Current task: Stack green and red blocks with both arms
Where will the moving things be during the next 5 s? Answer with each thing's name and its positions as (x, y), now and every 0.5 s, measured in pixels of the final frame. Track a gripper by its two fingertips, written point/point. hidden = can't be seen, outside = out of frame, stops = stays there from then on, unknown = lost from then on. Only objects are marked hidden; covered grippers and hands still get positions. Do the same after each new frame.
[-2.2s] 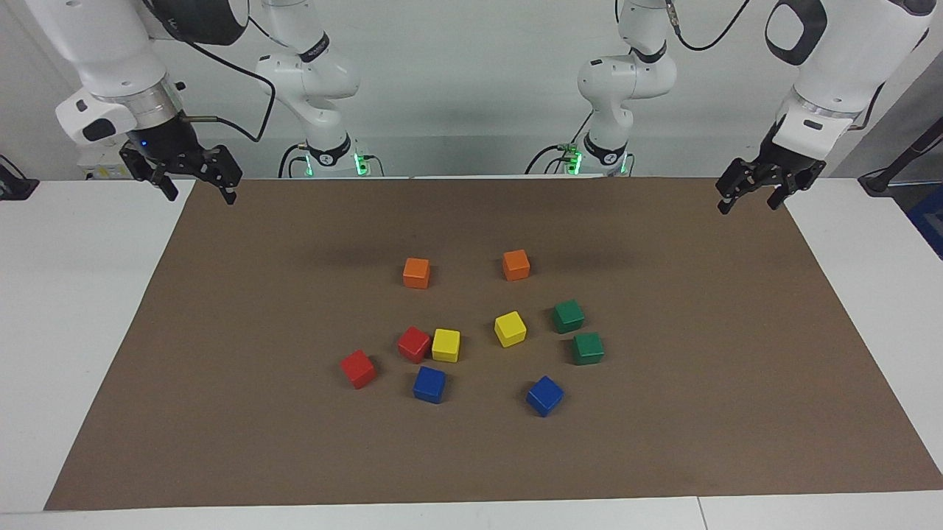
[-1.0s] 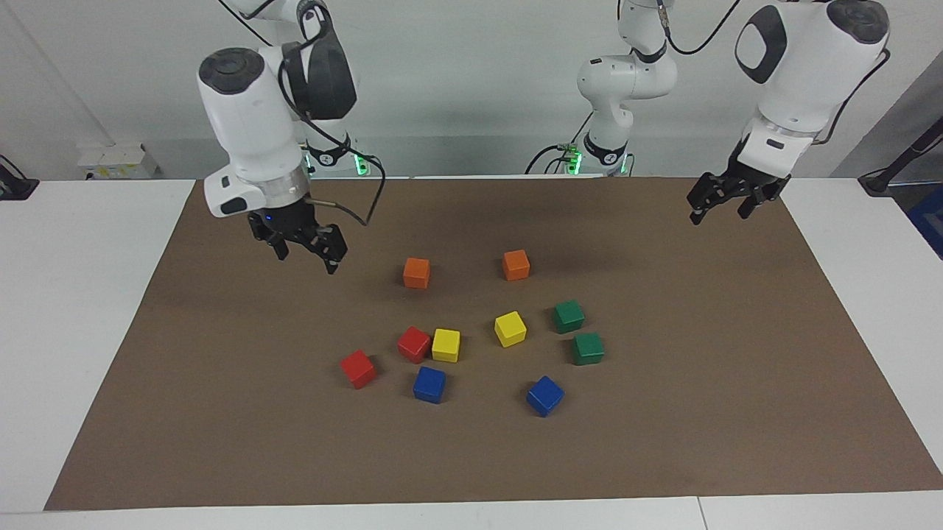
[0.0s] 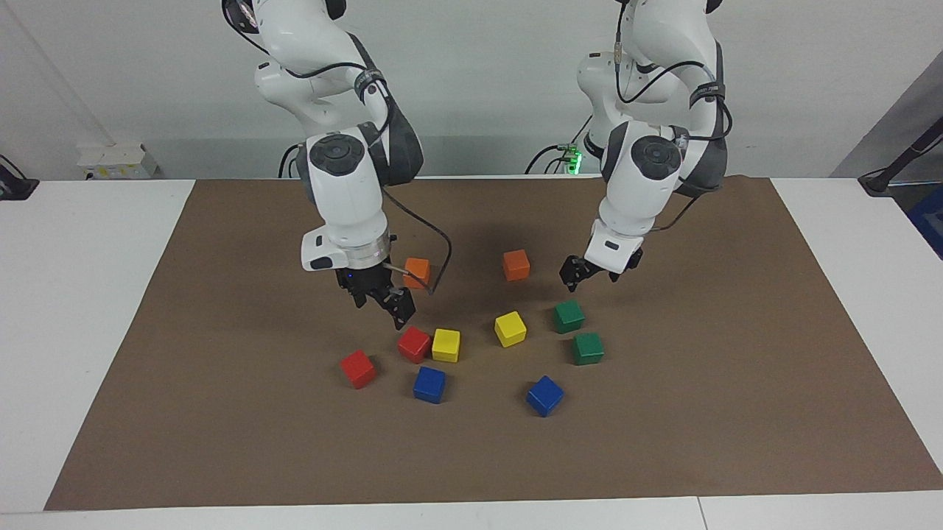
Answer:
green block: (567, 317) (567, 317) (567, 317) (566, 317) (563, 317) (591, 317) (682, 298) (730, 288) (734, 288) (728, 289) (726, 290)
robot's left gripper: (574, 289)/(612, 279) (559, 311)/(595, 299) (554, 322)/(588, 309) (553, 324)/(586, 312) (548, 321)/(568, 315) (576, 322)/(597, 314) (675, 295)/(698, 290) (718, 289)/(740, 287) (725, 288)/(746, 285) (717, 289)/(737, 285) (713, 291)/(733, 287)
robot's right gripper: (363, 306)/(399, 326) (374, 310)/(411, 327) (378, 313)/(416, 327) (380, 326)/(423, 314) (389, 342)/(424, 319) (405, 340)/(436, 316) (402, 341)/(434, 318) (383, 343)/(417, 320) (384, 337)/(419, 314) (386, 345)/(422, 322) (394, 348)/(429, 324)

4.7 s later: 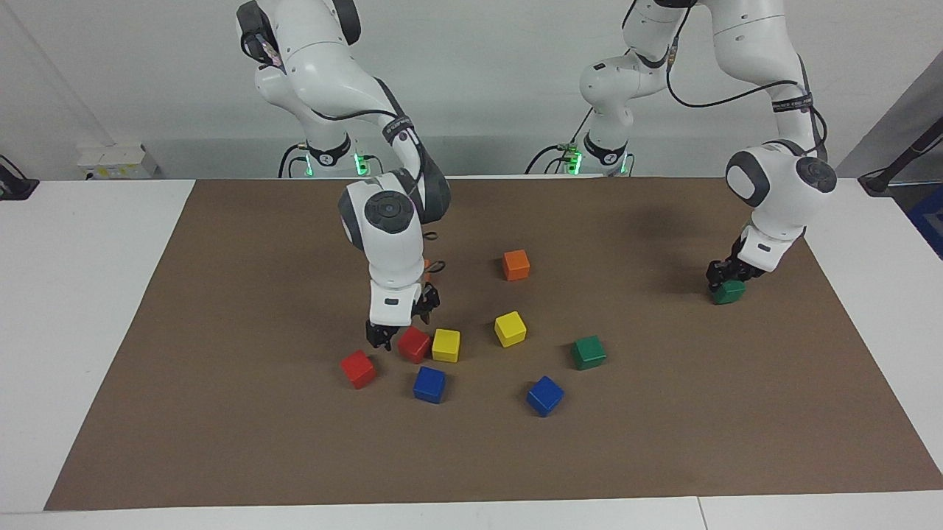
green block: (588, 352) (588, 352) (588, 352) (588, 352) (588, 352) (588, 352) (588, 352) (588, 352) (601, 349) (682, 318) (732, 283)
red block: (414, 344) (414, 344) (415, 344) (415, 344) (416, 344) (418, 343) (405, 344) (333, 340) (222, 338) (231, 333) (237, 334)
robot's left gripper: (716, 290)/(735, 286) (713, 291)/(734, 287) (728, 285)/(767, 282) (652, 301)/(694, 298) (582, 328)/(623, 325) (568, 345)/(609, 343) (569, 350)/(610, 348) (569, 353)/(605, 350) (577, 356)/(600, 354) (663, 320)/(687, 316) (722, 276)/(745, 275)
robot's right gripper: (388, 348)/(424, 324) (397, 350)/(431, 326) (403, 352)/(436, 327) (403, 353)/(436, 329) (403, 353)/(432, 332) (408, 351)/(428, 337) (402, 352)/(422, 338) (320, 348)/(348, 336) (201, 337)/(228, 337) (217, 334)/(242, 336) (223, 335)/(248, 337)

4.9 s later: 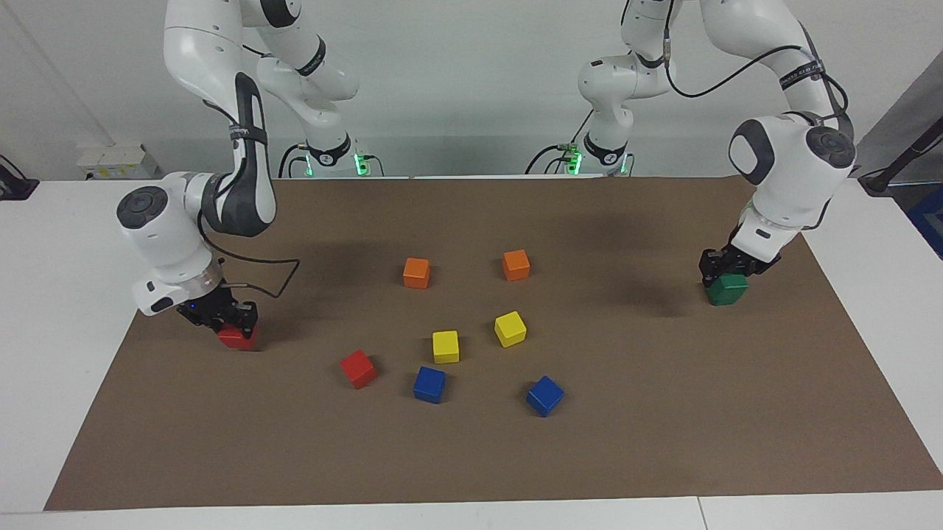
robot's left gripper: (710, 284)/(734, 282) (724, 275)/(746, 273) (721, 280)/(743, 278) (720, 281)/(741, 279) (718, 282)/(739, 280) (715, 281)/(747, 277) (734, 272)/(773, 270) (755, 247)/(798, 245) (748, 216)/(792, 212) (744, 200)/(790, 196) (734, 190)/(781, 187)
robot's right gripper: (224, 334)/(248, 336) (224, 335)/(249, 337) (229, 334)/(253, 335) (222, 331)/(260, 333) (216, 319)/(262, 324) (289, 322)/(325, 342) (316, 348)/(348, 371) (331, 354)/(362, 379) (340, 358)/(368, 382) stops

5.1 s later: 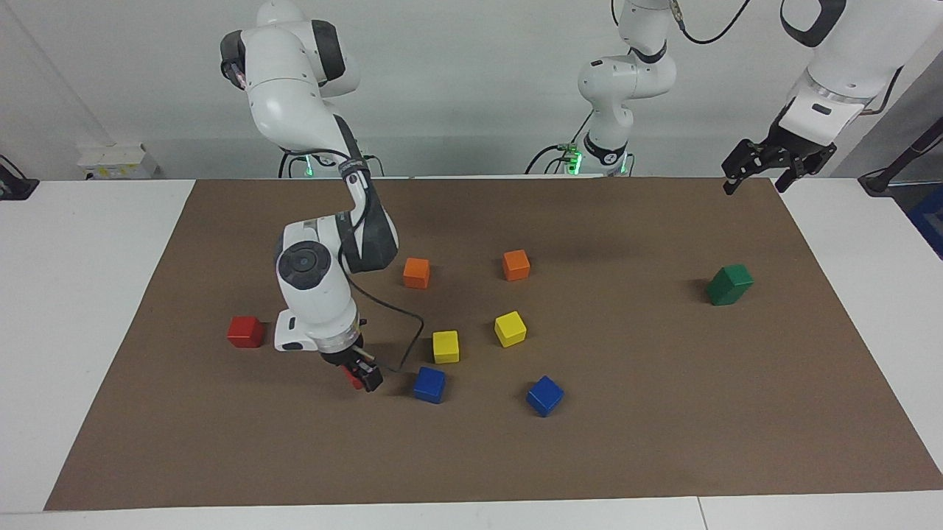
red block: (358, 371) (358, 371) (358, 369) (358, 367) (358, 367) (359, 367) (359, 367) (342, 367) (288, 352) (229, 318) (212, 308)
robot's right gripper: (341, 365)/(370, 388) (340, 363)/(371, 388) (340, 363)/(370, 388) (335, 362)/(366, 388) (335, 363)/(366, 389) (338, 363)/(369, 388) (341, 365)/(371, 388) (340, 371)/(361, 382) (275, 365)/(301, 370) (210, 313)/(238, 316) (199, 315)/(225, 318)

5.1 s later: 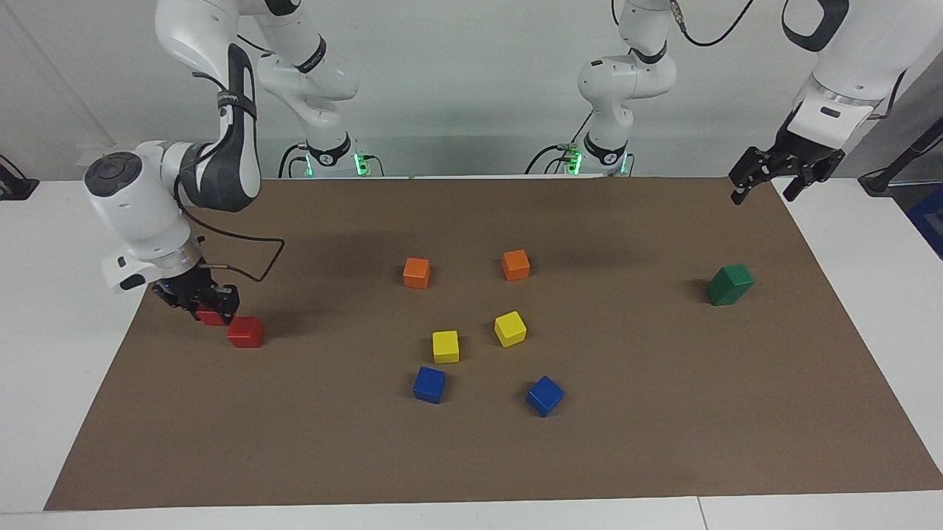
red block: (214, 311) (222, 322) (229, 325) (235, 323) stops
robot's right gripper: (202, 318)/(228, 321) (209, 332)/(235, 334) (222, 332)/(248, 333) (225, 331)/(251, 332) (223, 331)/(249, 331) (223, 331)/(248, 331) (209, 329)/(253, 331) (208, 318)/(256, 319) (206, 234)/(260, 234) (196, 201)/(251, 203) (188, 197)/(241, 198)

